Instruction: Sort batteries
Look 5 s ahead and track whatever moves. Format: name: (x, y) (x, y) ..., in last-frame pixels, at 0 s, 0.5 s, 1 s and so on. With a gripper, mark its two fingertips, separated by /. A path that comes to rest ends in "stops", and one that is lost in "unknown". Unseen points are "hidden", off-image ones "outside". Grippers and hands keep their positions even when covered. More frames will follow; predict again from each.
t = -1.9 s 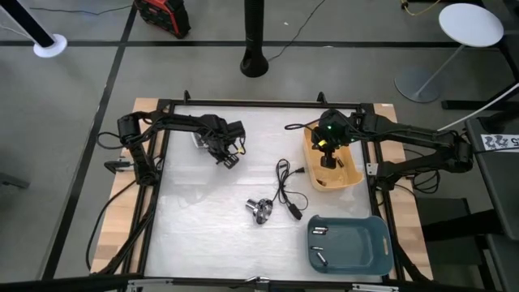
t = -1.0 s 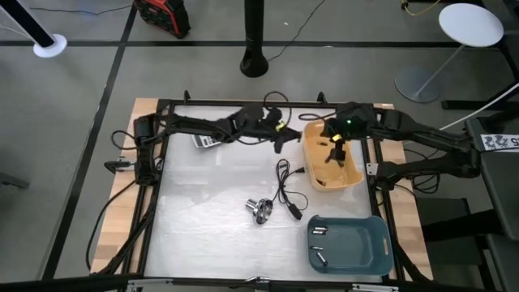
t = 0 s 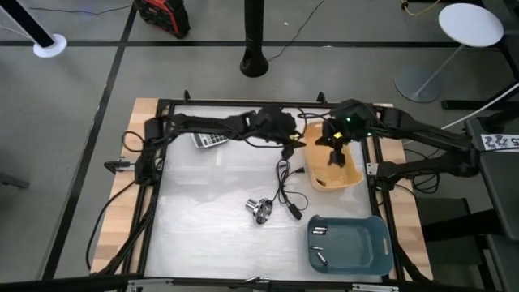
chrome device with black cable: (276, 198) (276, 198) (276, 198) (276, 198) (276, 198) (276, 198) (276, 198) (277, 199) (275, 207) (268, 222) (267, 225)
robot's left gripper: (305, 136)/(306, 143) (263, 134)/(265, 141) (254, 138)/(255, 144) (250, 143)/(252, 149) (250, 144)/(251, 150) (250, 144)/(251, 150) (250, 144)/(251, 150) (250, 144)/(251, 150) (251, 146)/(252, 152) (258, 154)/(258, 160) (270, 159)/(269, 166)
robot's right gripper: (316, 142)/(316, 142) (296, 152)/(296, 151) (284, 159)/(284, 152) (282, 159)/(283, 153) (283, 161)/(284, 155) (285, 164)/(286, 159) (285, 161)/(285, 161) (282, 158)/(282, 158) (285, 172)/(285, 172) (285, 194)/(285, 193) (286, 196)/(285, 190)

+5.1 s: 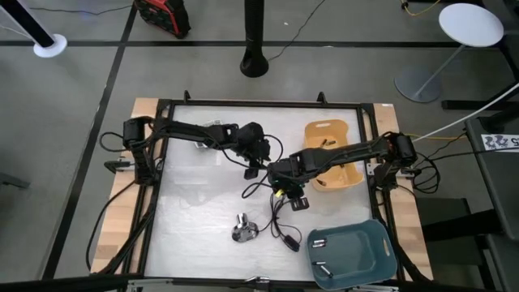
black and copper battery: hidden hidden (282, 166) (282, 166) (282, 166) (285, 166) (302, 163) (319, 155) (321, 157) (317, 167) (317, 170)
robot's left gripper: (270, 161)/(269, 168) (281, 160)/(281, 167) (279, 162)/(280, 169) (282, 163)/(283, 170) (281, 164)/(281, 166) (282, 165)/(283, 166) (298, 166)/(298, 167) (317, 153)/(316, 155) (325, 147)/(325, 151) (288, 126)/(288, 132) (237, 84)/(238, 86)
robot's right gripper: (287, 195)/(286, 190) (303, 178)/(302, 172) (314, 160)/(314, 154) (325, 146)/(325, 140) (332, 143)/(333, 136) (334, 142)/(335, 136) (342, 136)/(344, 130) (348, 134)/(349, 127) (346, 136)/(347, 130) (348, 101)/(354, 96) (349, 85)/(354, 81)

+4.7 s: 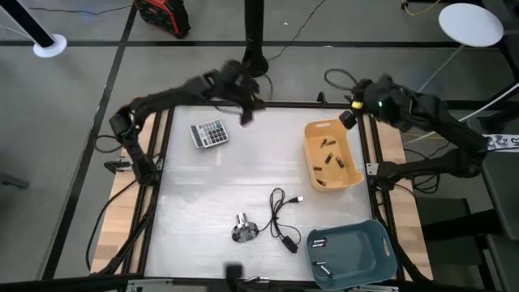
orange plastic bin: (332, 156) (332, 156) (332, 156) (332, 156) (332, 157) (332, 158) (334, 166) stops
black and copper battery: (324, 143) (324, 143) (324, 143) (324, 143) (323, 144) (322, 145) (320, 152) stops
black and copper battery: (317, 169) (318, 170) (317, 168) (317, 169) (317, 169) (318, 170) (321, 178) (323, 184) stops
robot's left gripper: (267, 107)/(267, 111) (223, 77)/(225, 78) (217, 76)/(218, 78) (217, 76)/(218, 78) (217, 76)/(218, 78) (217, 76)/(218, 78) (217, 76)/(218, 78) (215, 73)/(216, 75) (203, 84)/(204, 87) (208, 104)/(208, 107) (238, 114)/(237, 117)
robot's right gripper: (346, 96)/(351, 91) (343, 74)/(349, 72) (316, 79)/(321, 78) (315, 109)/(318, 107) (318, 117)/(322, 114) (315, 125)/(318, 122) (311, 144)/(315, 141) (307, 135)/(310, 132) (322, 101)/(325, 97) (356, 112)/(358, 106) (344, 140)/(345, 134)

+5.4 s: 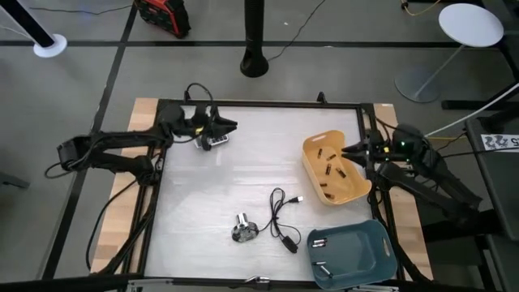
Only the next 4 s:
robot's left gripper: (238, 124)/(237, 127) (227, 127)/(227, 130) (224, 134)/(225, 136) (221, 148)/(222, 150) (207, 164)/(209, 166) (208, 149)/(209, 151) (203, 144)/(203, 146) stops

